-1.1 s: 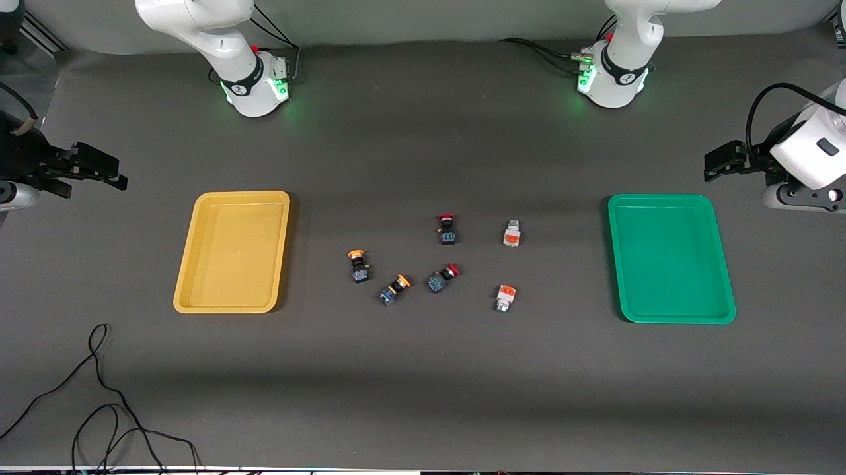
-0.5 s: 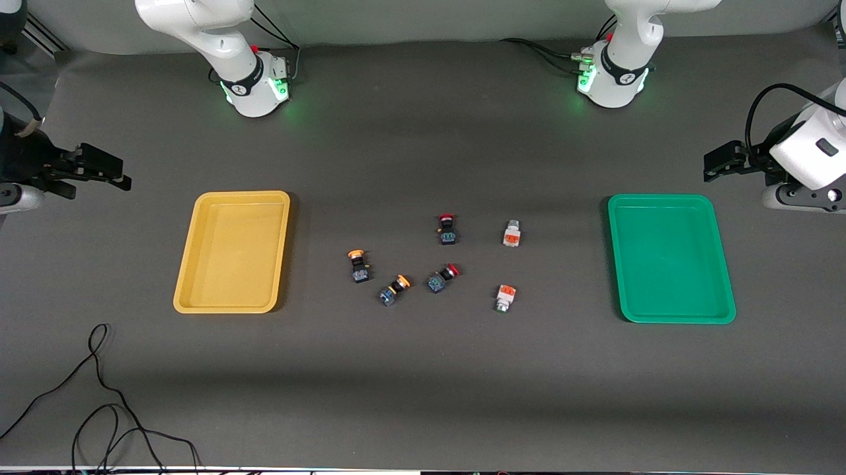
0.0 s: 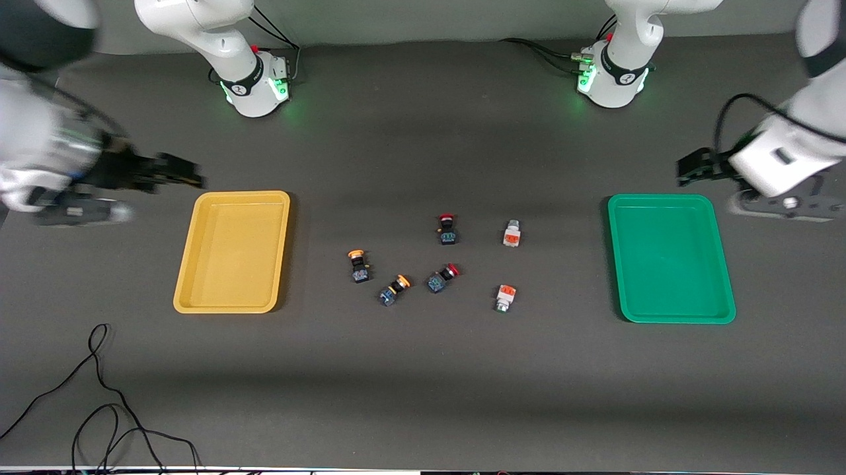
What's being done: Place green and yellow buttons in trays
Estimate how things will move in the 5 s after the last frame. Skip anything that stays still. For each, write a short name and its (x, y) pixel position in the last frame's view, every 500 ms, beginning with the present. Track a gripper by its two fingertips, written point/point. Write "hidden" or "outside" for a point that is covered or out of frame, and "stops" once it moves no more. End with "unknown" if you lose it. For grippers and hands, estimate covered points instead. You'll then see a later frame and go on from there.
black button with yellow cap: (358, 265) (358, 265) (358, 265) (358, 265) (342, 263) (299, 257) (183, 232) (184, 240) (213, 251) hidden hidden
white and orange button: (512, 234) (512, 234) (512, 234) hidden hidden hidden hidden hidden (645, 238) (646, 256) (641, 259)
robot's left gripper: (681, 182)/(736, 186) (569, 188)/(617, 190) (514, 189)/(559, 187) (499, 224)/(538, 222) (496, 238)/(531, 238) (498, 235)/(530, 239) (504, 237)/(518, 238) (550, 222)/(568, 221) (664, 245)/(681, 241) (632, 263)/(649, 262) (653, 263)/(695, 261)
robot's right gripper: (161, 189)/(205, 185) (300, 227)/(340, 226) (338, 259)/(373, 259) (339, 267)/(372, 268) (350, 269)/(364, 270) (305, 257)/(309, 258) (191, 233)/(195, 233) (196, 241)/(199, 241) (206, 250)/(228, 249) (228, 257)/(261, 257) (345, 270)/(378, 279)

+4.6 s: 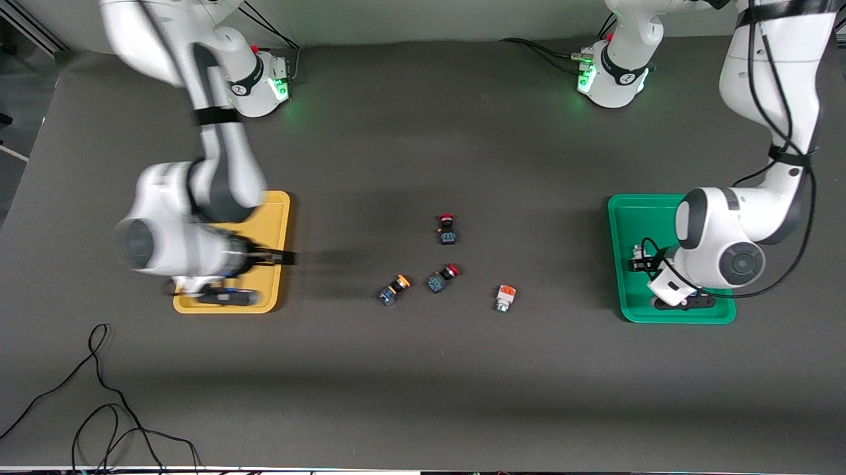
black button with yellow cap: (394, 289) (395, 289) (396, 290) (388, 291) (332, 287) (253, 265) (240, 245) stops
white and orange button: (505, 298) hidden hidden hidden hidden hidden hidden (685, 268) (697, 266) (687, 265) (687, 265)
robot's left gripper: (634, 264)/(657, 263) (651, 268)/(694, 267) (543, 274)/(583, 285) (491, 286)/(527, 294) (492, 294)/(526, 302) (498, 300)/(514, 301) (536, 274)/(553, 273) (683, 268)/(701, 266) (681, 266)/(697, 267) (704, 254)/(745, 258) (741, 219)/(790, 223)
robot's right gripper: (256, 258)/(291, 260) (354, 278)/(386, 290) (373, 293)/(399, 311) (391, 296)/(402, 302) (335, 299)/(348, 304) (239, 267)/(252, 269) (236, 245)/(250, 246) (216, 245)/(250, 245) (172, 242)/(214, 237) (132, 218)/(179, 211) (124, 195)/(173, 187)

